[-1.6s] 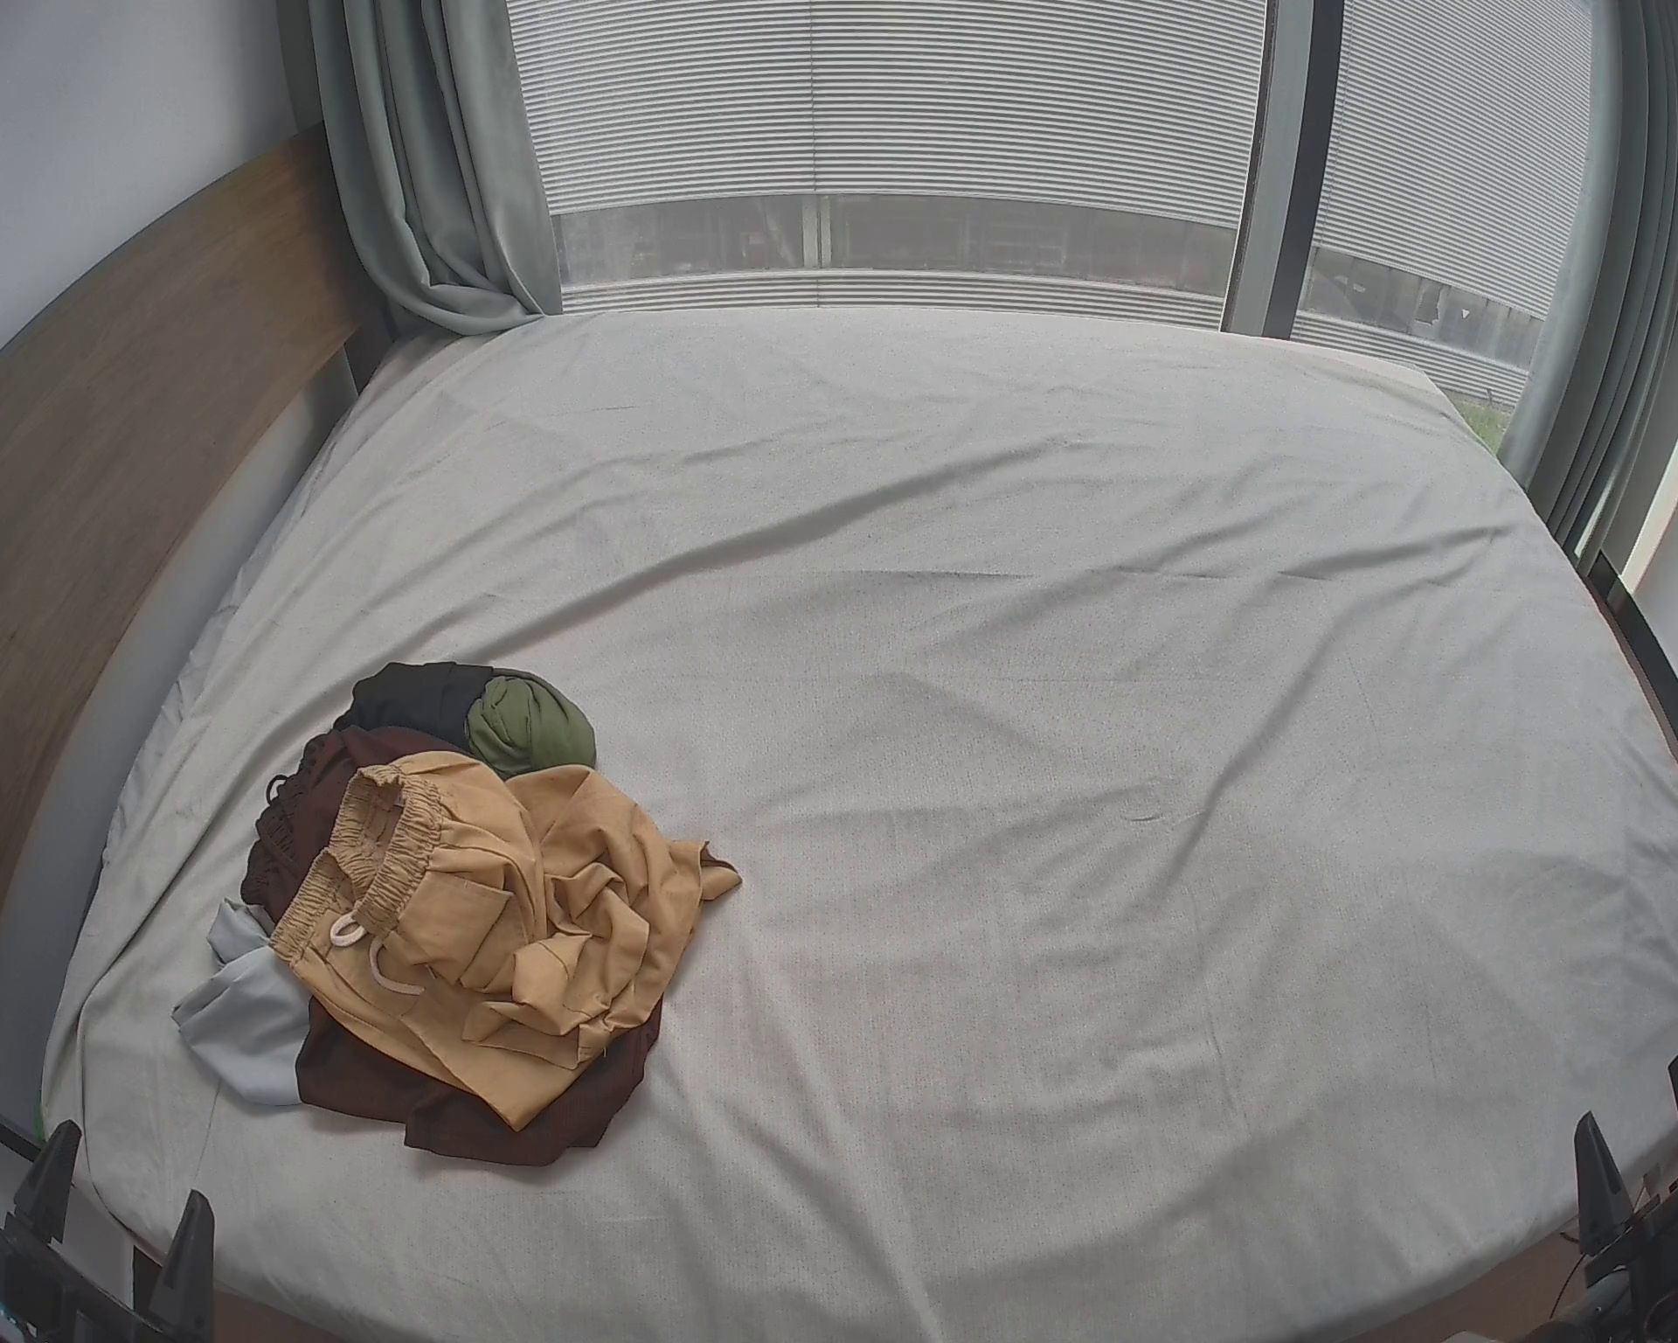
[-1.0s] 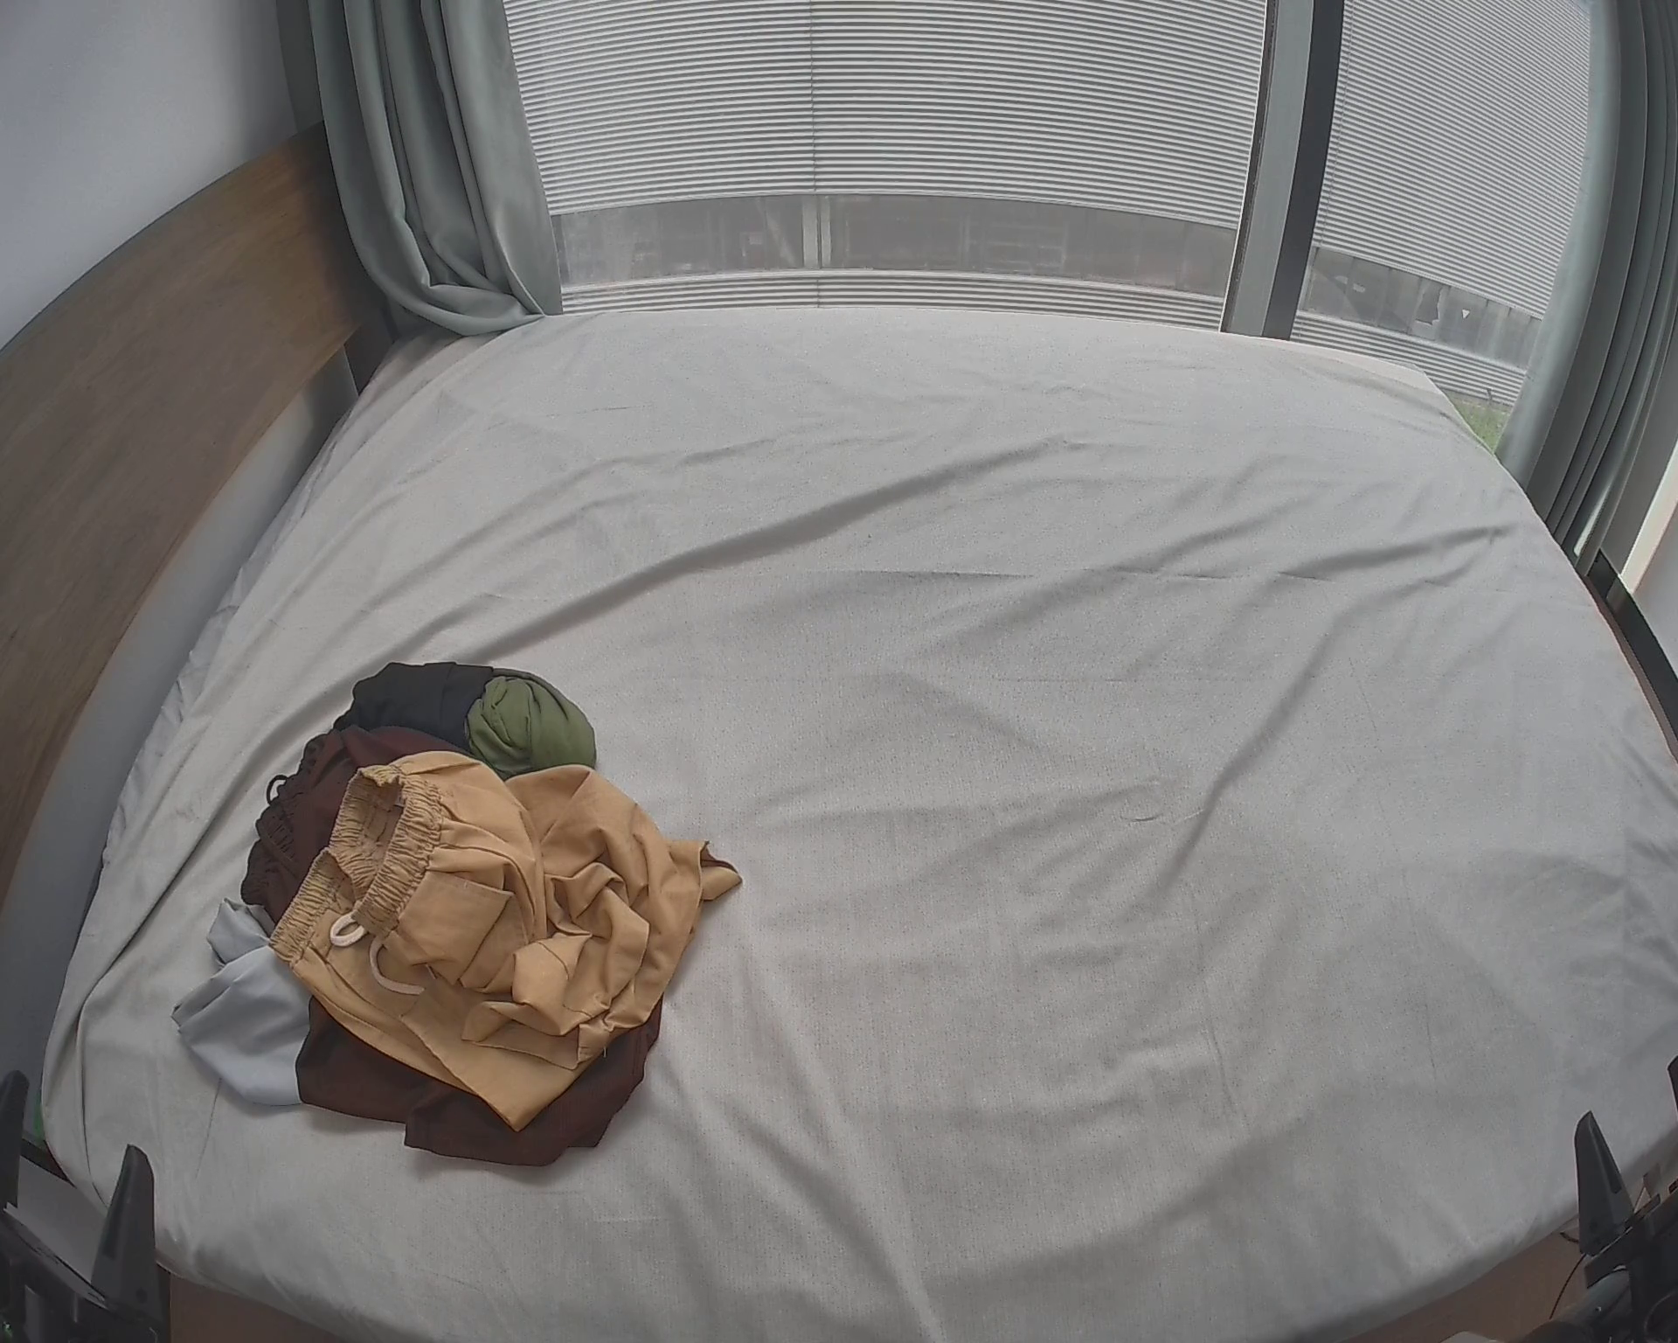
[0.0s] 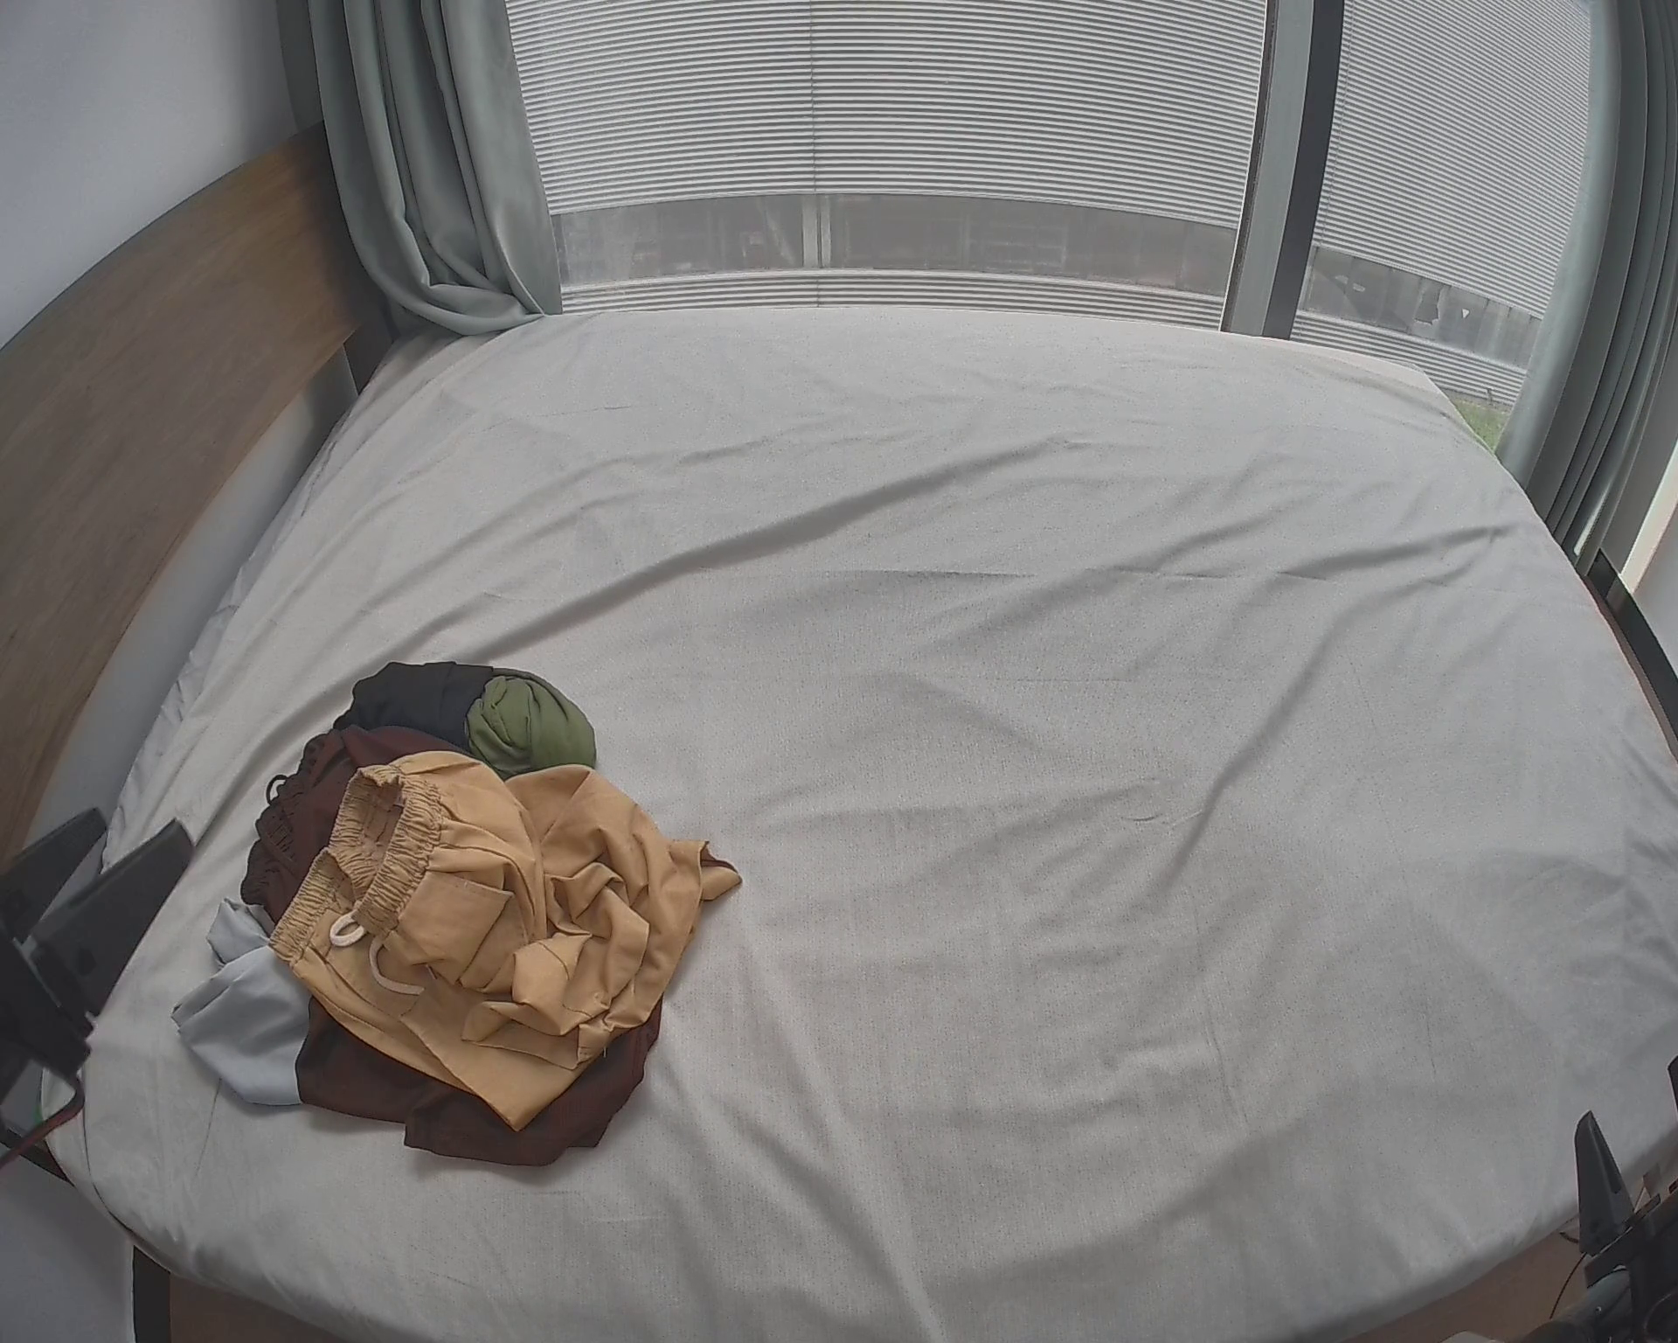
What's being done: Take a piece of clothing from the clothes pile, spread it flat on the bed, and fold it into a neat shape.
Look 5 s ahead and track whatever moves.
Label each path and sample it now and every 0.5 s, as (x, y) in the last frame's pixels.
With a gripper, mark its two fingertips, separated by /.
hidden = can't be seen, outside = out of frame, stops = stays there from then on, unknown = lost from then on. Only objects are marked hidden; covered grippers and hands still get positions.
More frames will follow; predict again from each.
robot's left gripper: (94, 816)/(171, 836) (221, 738)/(317, 736) (267, 754)/(362, 737) (315, 785)/(401, 762) (349, 814)/(424, 796) (350, 836)/(426, 836) (375, 840)/(446, 845) (407, 840)/(477, 850) (428, 856)/(497, 865) (460, 867)/(464, 867) (482, 795)/(487, 793)

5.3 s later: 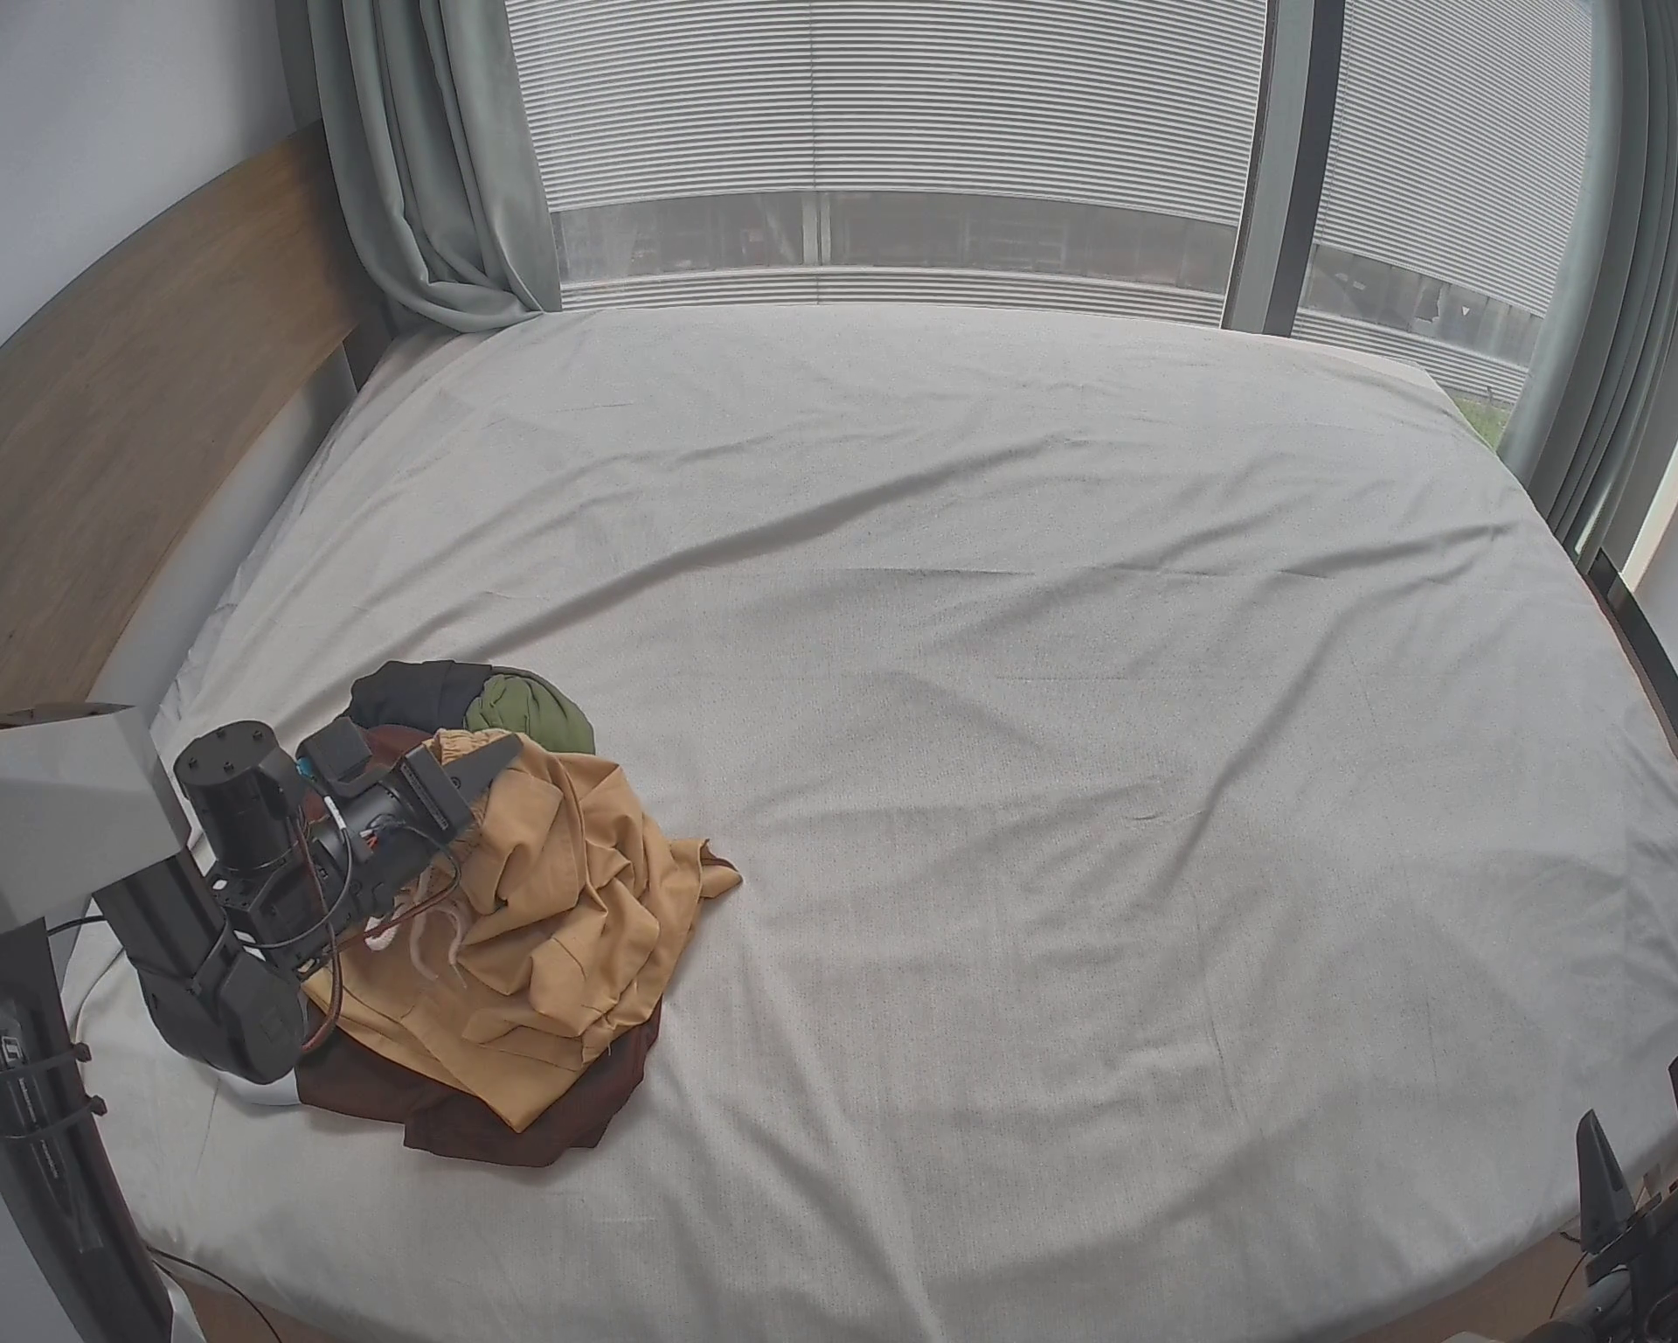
tan drawstring shorts: (509, 915) (509, 900) (511, 894) (544, 890) (572, 887) (613, 875) (713, 852) (795, 845) (863, 853) (936, 866) (1009, 850)
robot's left gripper: (511, 745)/(514, 742) (517, 693)/(520, 689) (521, 681)/(523, 676) (537, 626)/(537, 619) (554, 588)/(554, 580) (602, 561)/(602, 553) (696, 475)/(695, 465) (829, 505)/(830, 495) (917, 466)/(918, 456) (1060, 483)/(1063, 473) (1160, 466)/(1163, 456)

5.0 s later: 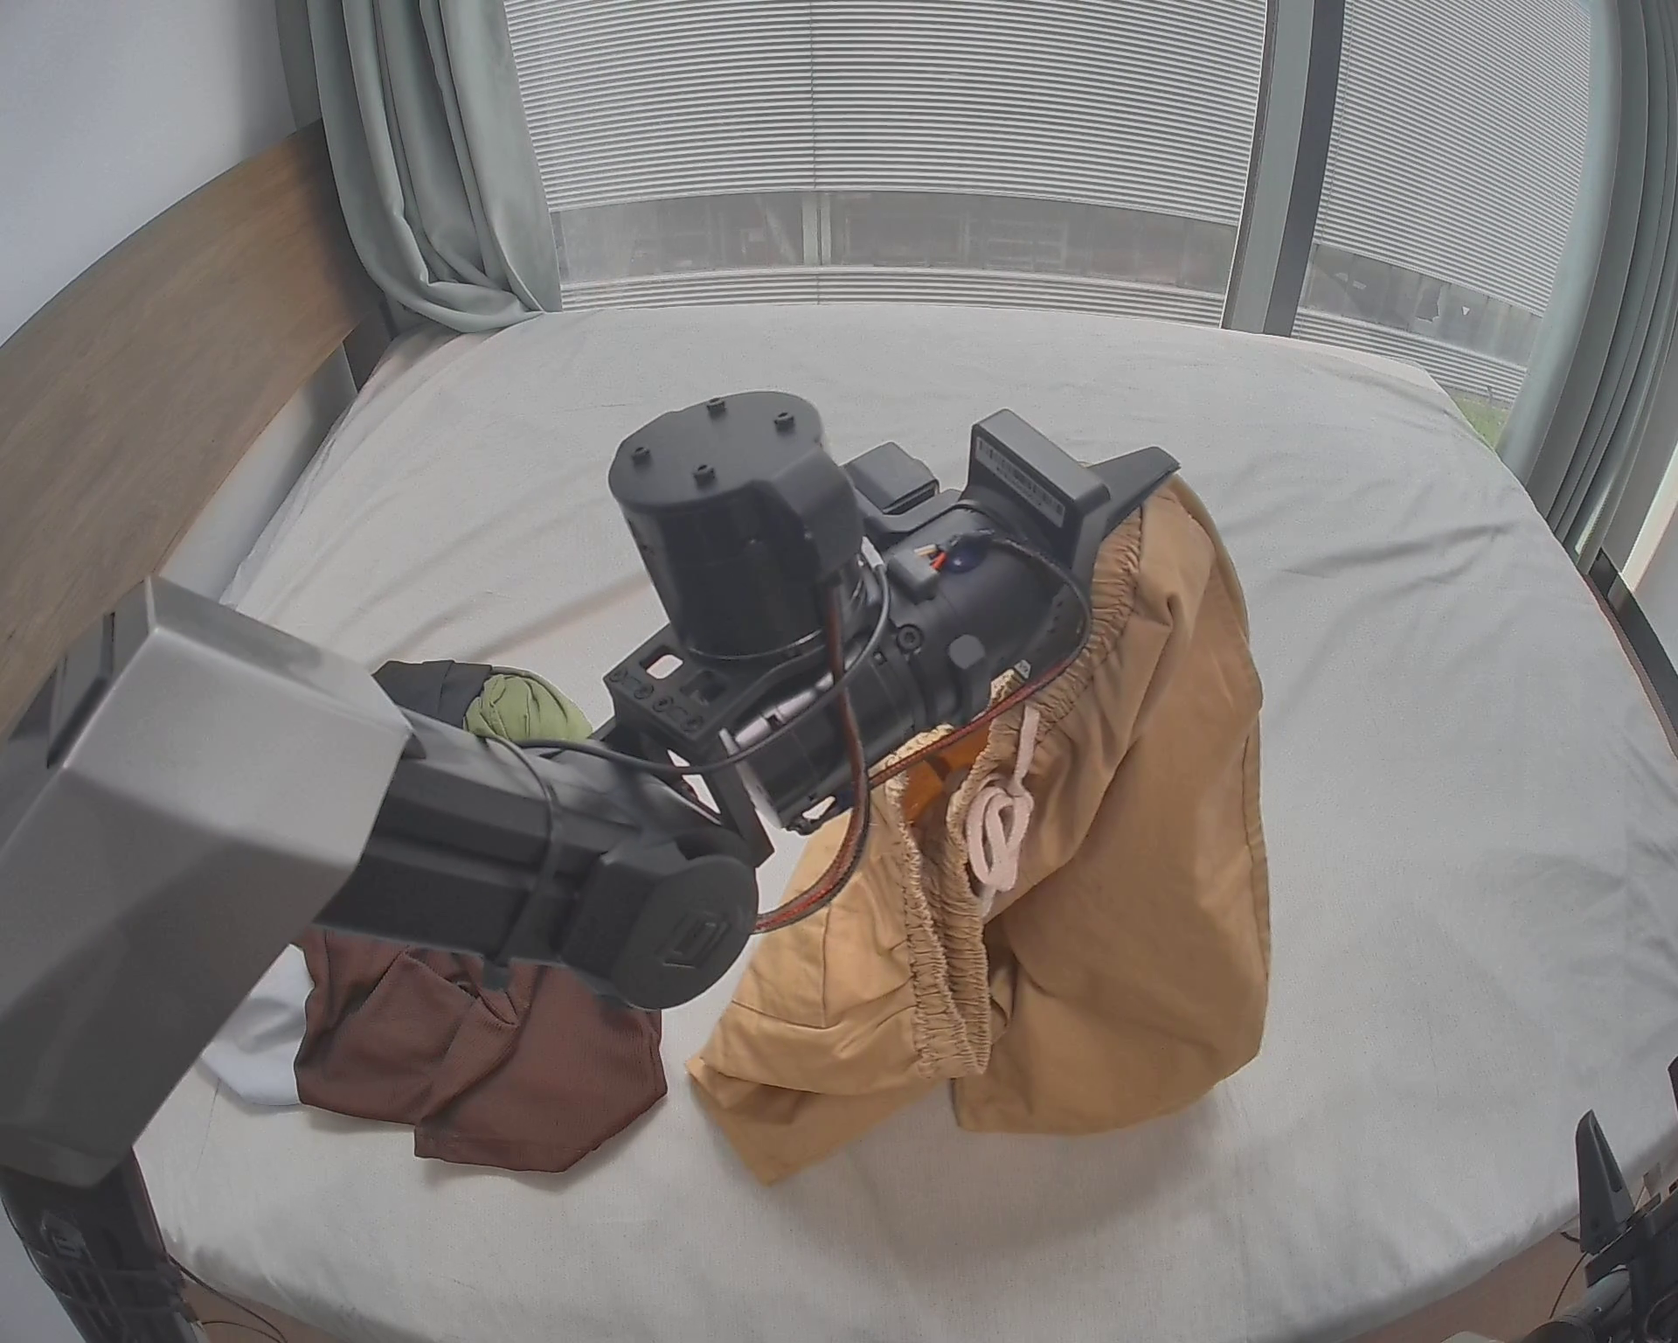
tan drawstring shorts: (1009, 850) (1051, 845) (978, 845) (930, 870) (882, 895) (834, 921) stops
robot's left gripper: (1160, 466)/(1163, 456) (1124, 454)/(1127, 444) (873, 488)/(874, 478) (665, 608)/(667, 602) (637, 736)/(640, 733) (581, 783)/(585, 781) (566, 790)/(570, 788) (542, 777)/(545, 775) (544, 777)/(548, 774) (550, 775)/(554, 773) (559, 771)/(563, 769)
robot's right gripper: (1594, 1107)/(1676, 1058) (1594, 1107)/(1676, 1058) (1594, 1107)/(1676, 1058) (1594, 1107)/(1676, 1057) (1594, 1107)/(1676, 1057) (1593, 1108)/(1676, 1056) (1594, 1107)/(1676, 1057) outside (1664, 877)/outside (1499, 716)/(1555, 706) (1282, 740)/(1367, 734)

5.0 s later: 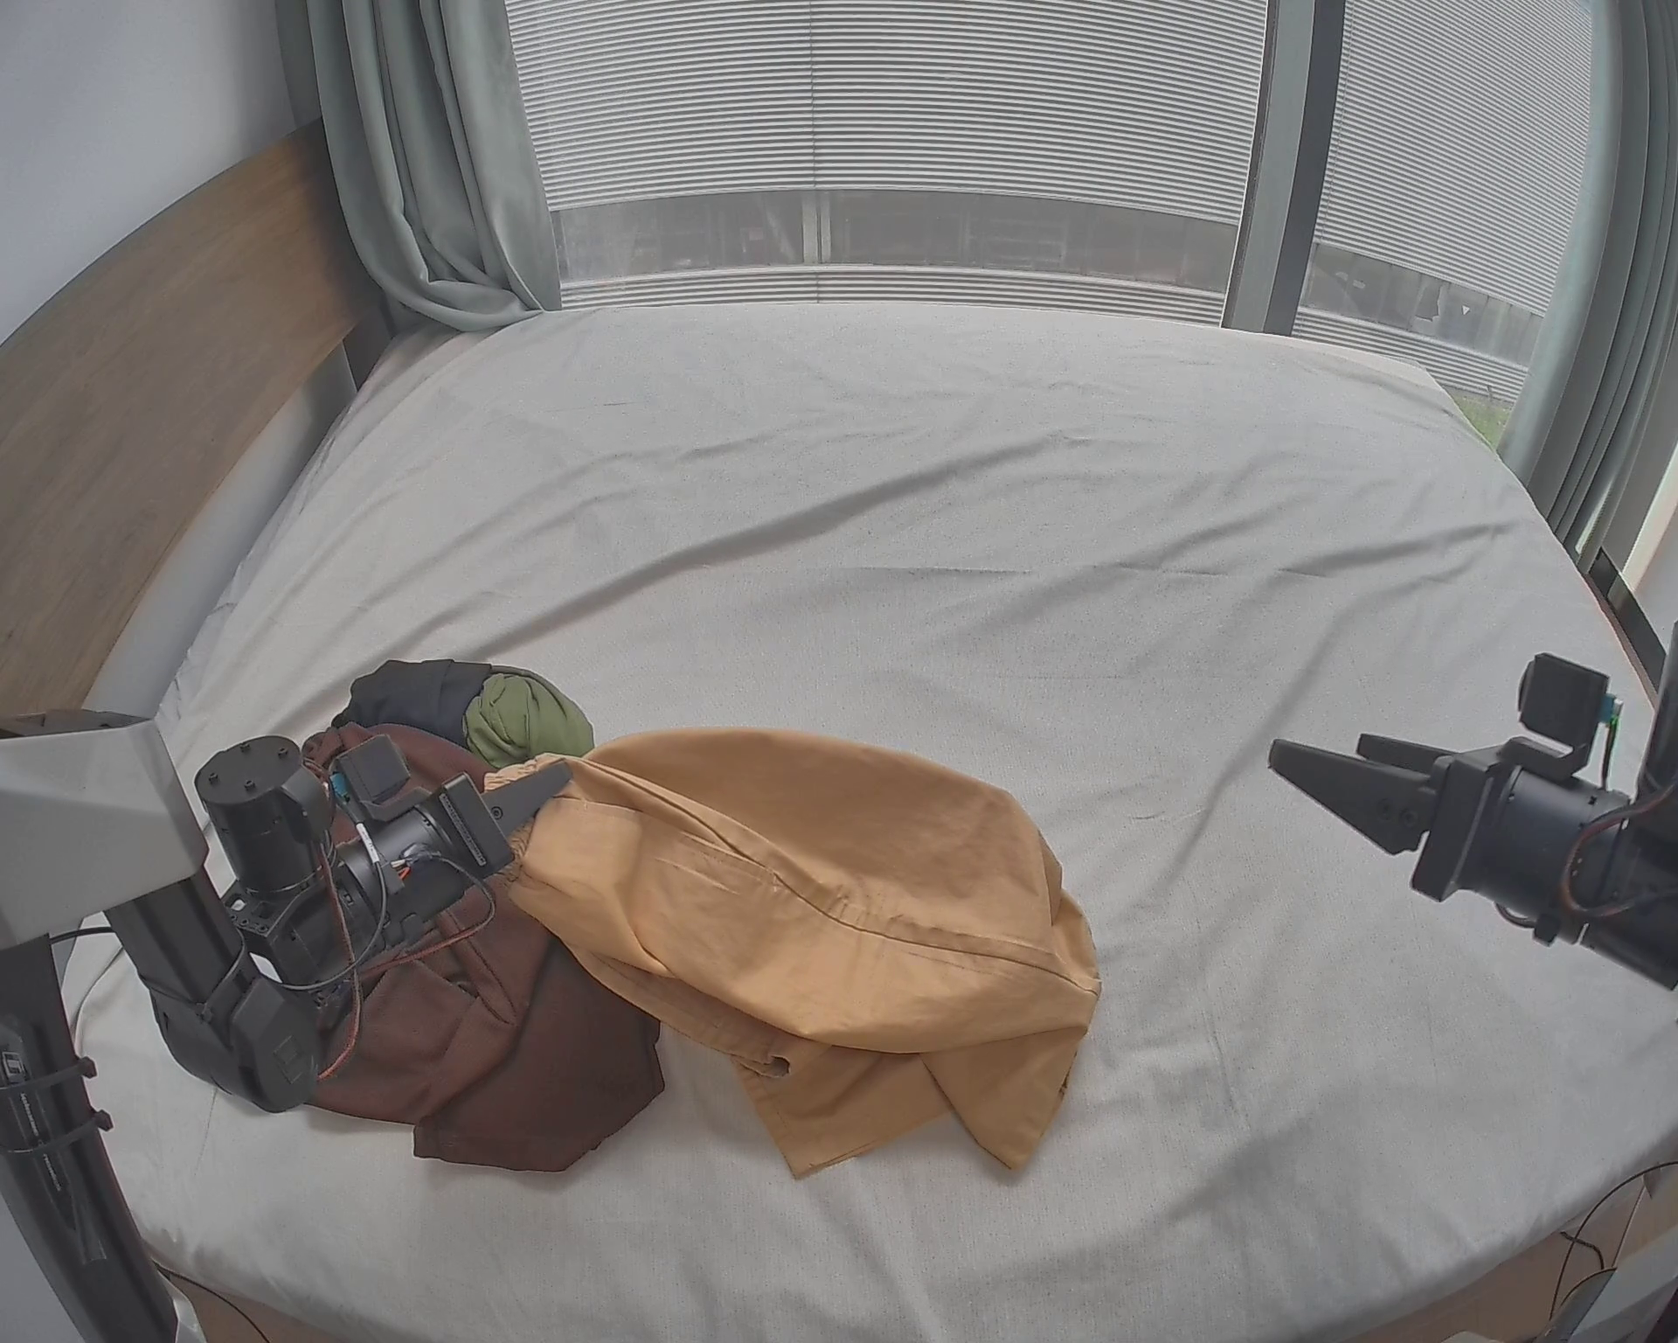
robot's left gripper: (559, 771)/(563, 769) (556, 768)/(560, 766) (555, 768)/(559, 766) (555, 768)/(559, 766) (552, 763)/(556, 760) (550, 760)/(554, 757) stops
robot's right gripper: (1282, 740)/(1367, 734) (1177, 893)/(1265, 876) (1130, 946)/(1209, 936) (1088, 991)/(1158, 992) (1057, 1018)/(1127, 1024) (1031, 1006)/(1099, 1017) (993, 995)/(1060, 1004) (1015, 956)/(1081, 965) (1024, 961)/(1083, 964) (984, 995)/(1044, 994) (967, 987)/(1026, 981)

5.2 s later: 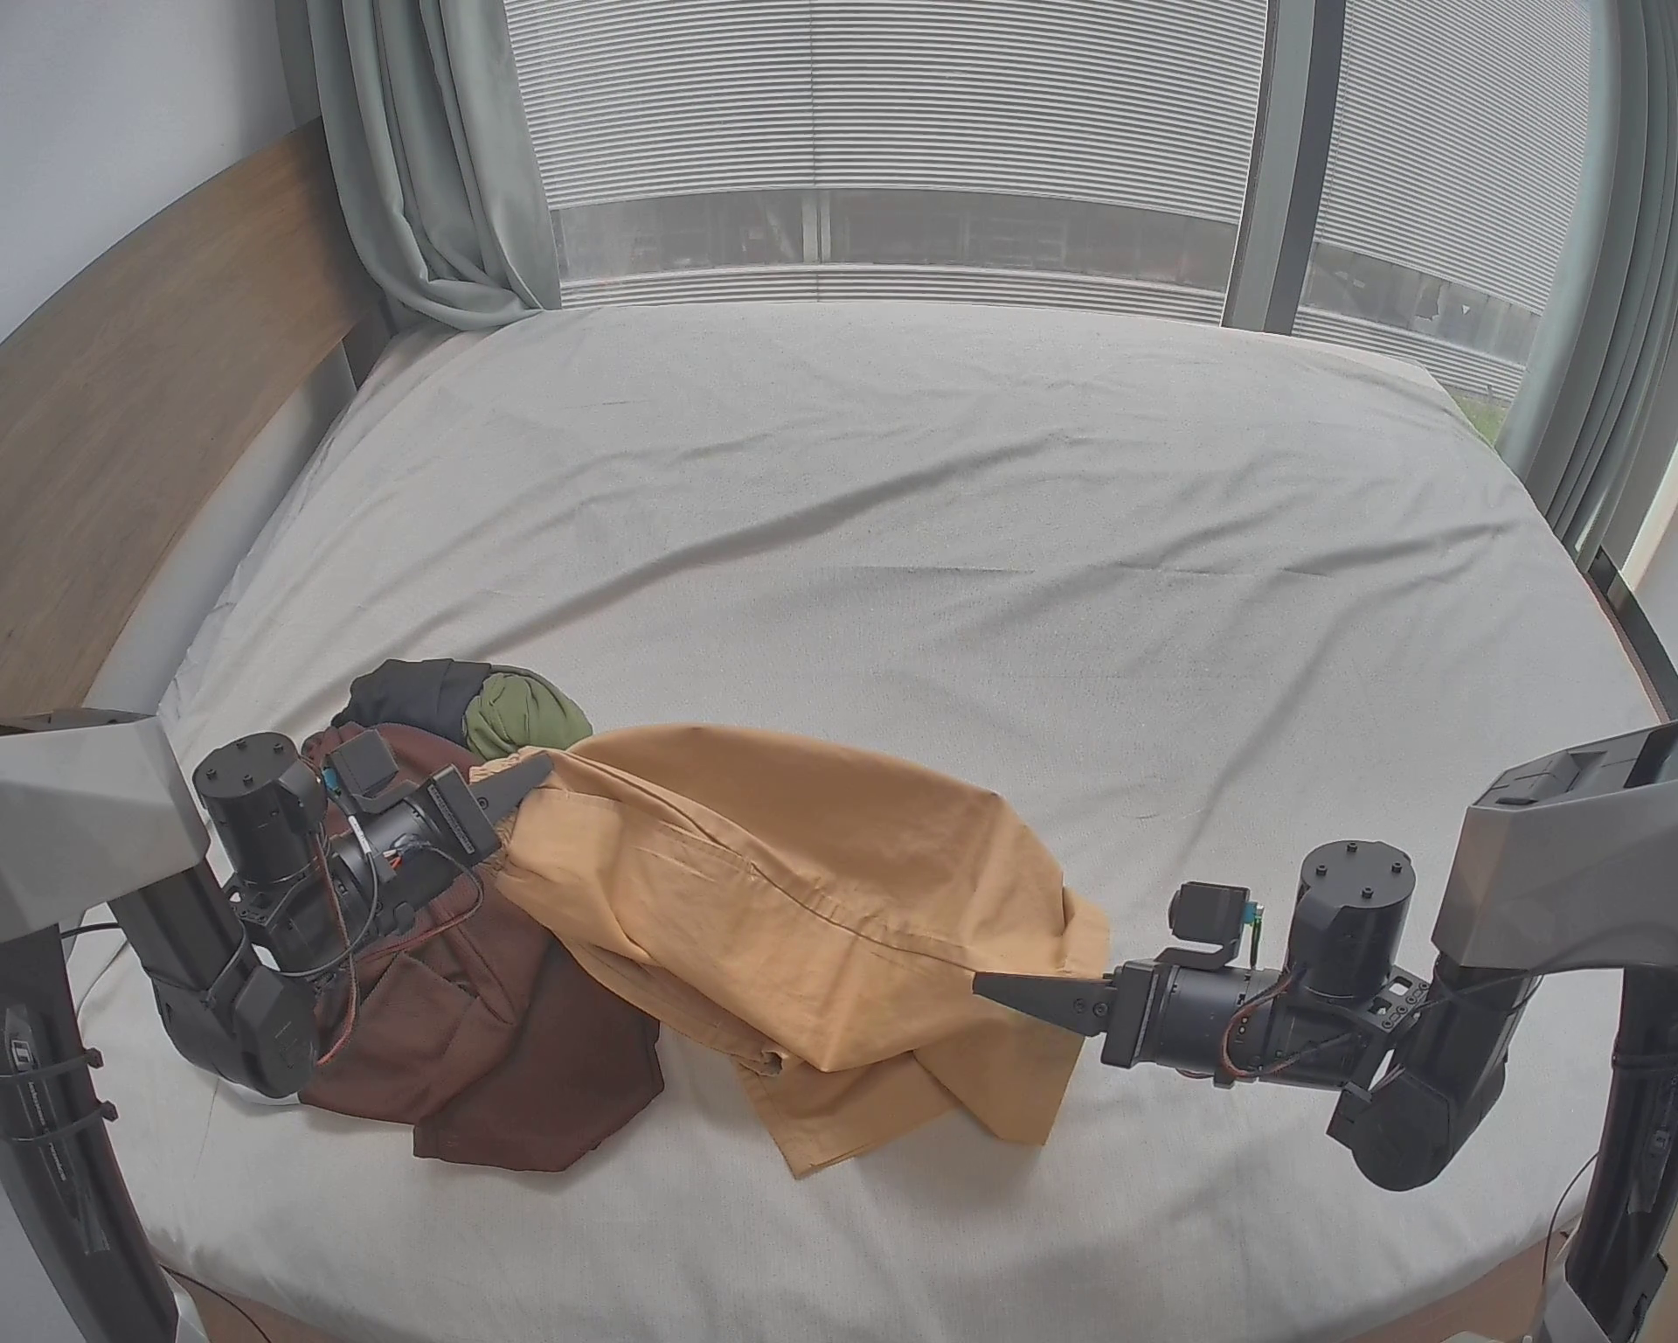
tan drawstring shorts: (815, 915) (820, 915) (821, 918) (818, 921) (821, 918) (829, 909) (837, 897) (845, 886) (852, 878) (858, 873) (862, 866)
robot's left gripper: (540, 762)/(544, 760) (541, 763)/(545, 761) (543, 770)/(547, 768) (543, 771)/(547, 768) (544, 771)/(547, 768) (545, 756)/(548, 754) (530, 733)/(534, 730) (521, 715)/(524, 712) (518, 709)/(522, 706) stops
robot's right gripper: (979, 974)/(1022, 970) (1020, 952)/(1023, 952) (1023, 952)/(1040, 952) (966, 975)/(1026, 973) (1006, 957)/(1009, 957) (1059, 891)/(1062, 891) (1119, 817)/(1121, 817) (1157, 774)/(1160, 775) (1195, 736)/(1197, 737) (1220, 721)/(1222, 722) (1243, 707)/(1244, 708)

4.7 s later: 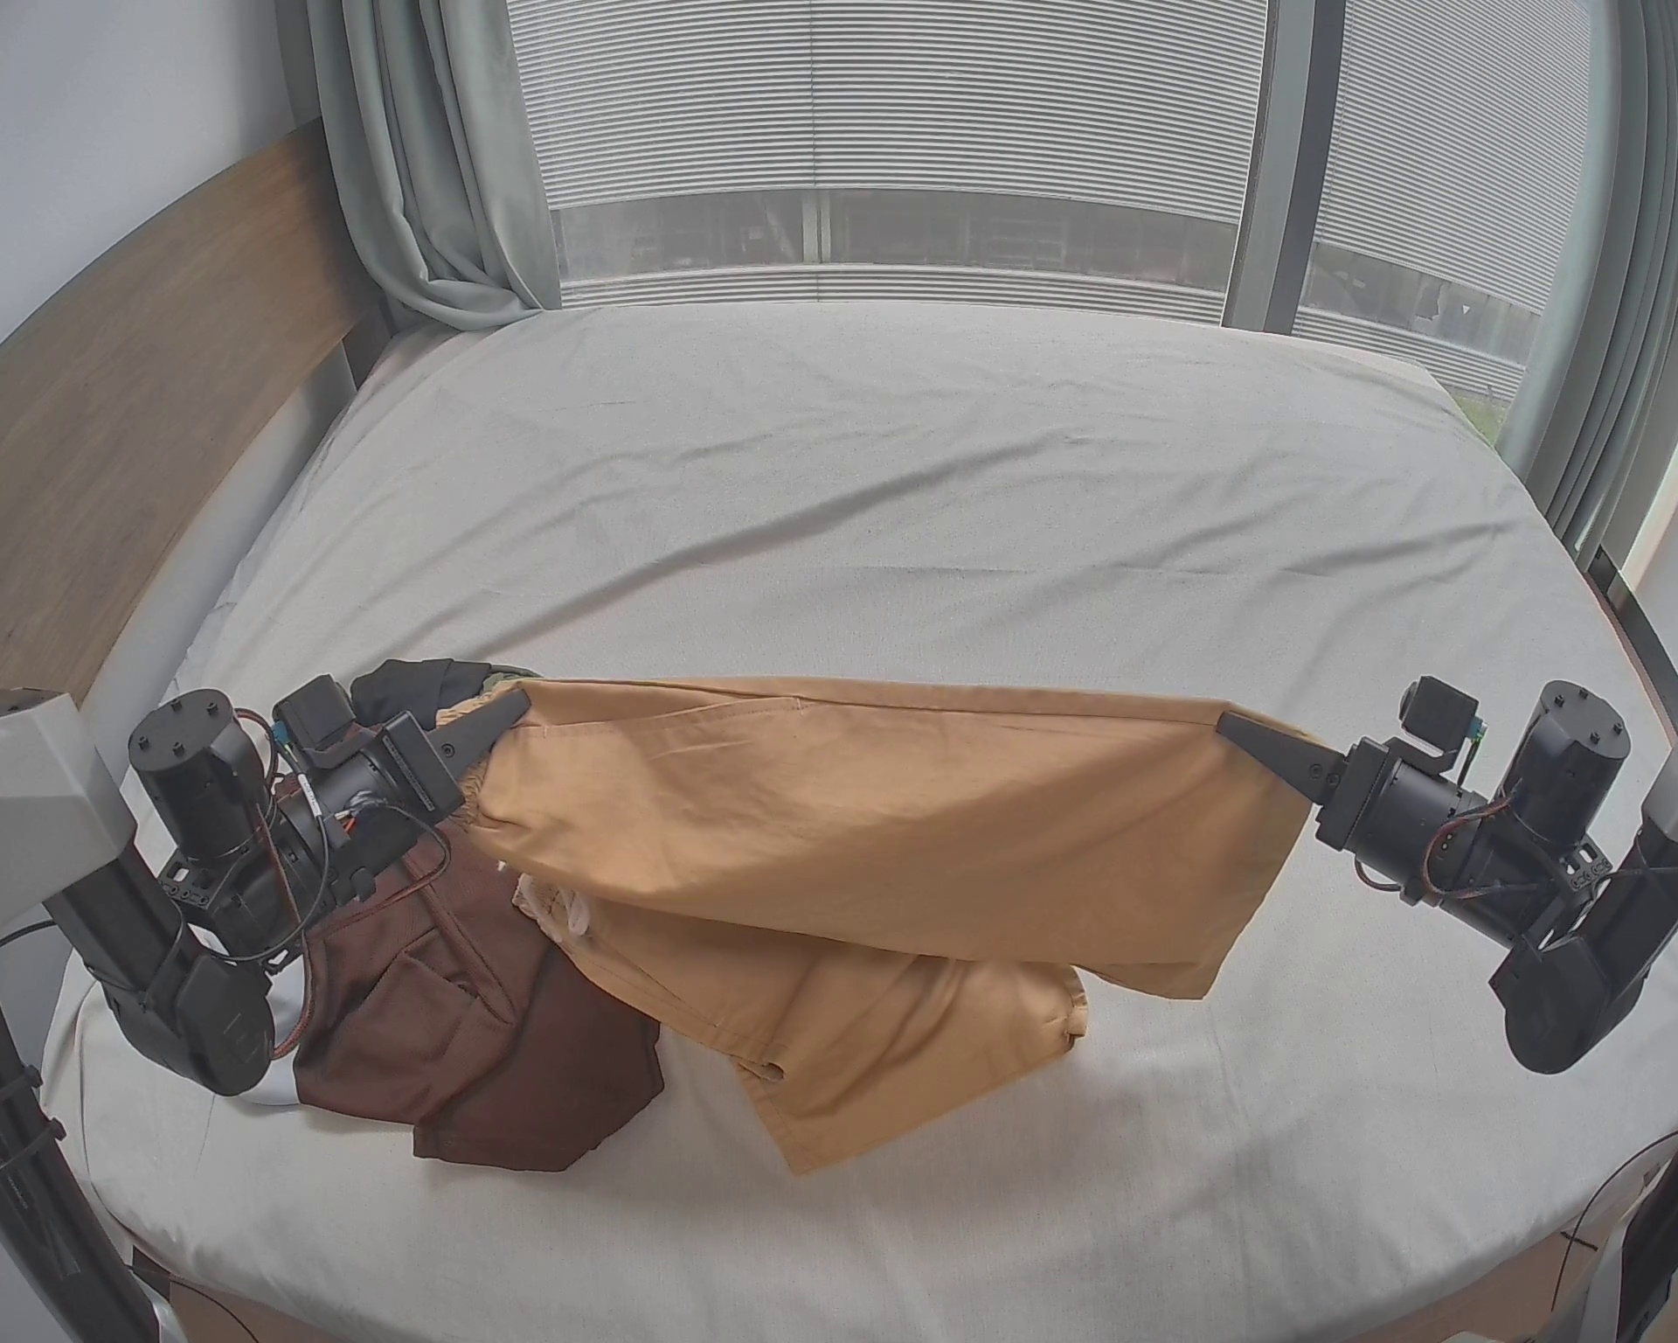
tan drawstring shorts: (860, 871) (863, 863) (860, 858) (855, 837) (860, 834) (865, 834) (854, 846) (842, 857) (831, 868) stops
robot's left gripper: (513, 699)/(516, 696) (513, 701)/(517, 698) (510, 689)/(514, 686) (517, 625)/(521, 621) (548, 615)/(552, 612) (578, 596)/(582, 593) (596, 603)/(599, 600) (600, 606)/(603, 603) (576, 621)/(623, 570) (534, 678)/(596, 632) (486, 729)/(547, 687)
robot's right gripper: (1230, 715)/(1231, 716) (1250, 701)/(1252, 702) (1246, 693)/(1248, 694) (1213, 647)/(1215, 648) (1199, 647)/(1201, 648) (1190, 654)/(1192, 655) (1183, 654)/(1186, 655) (1180, 657)/(1182, 658) (1165, 649)/(1212, 672) (1140, 765)/(1200, 773) (1107, 837)/(1179, 831)

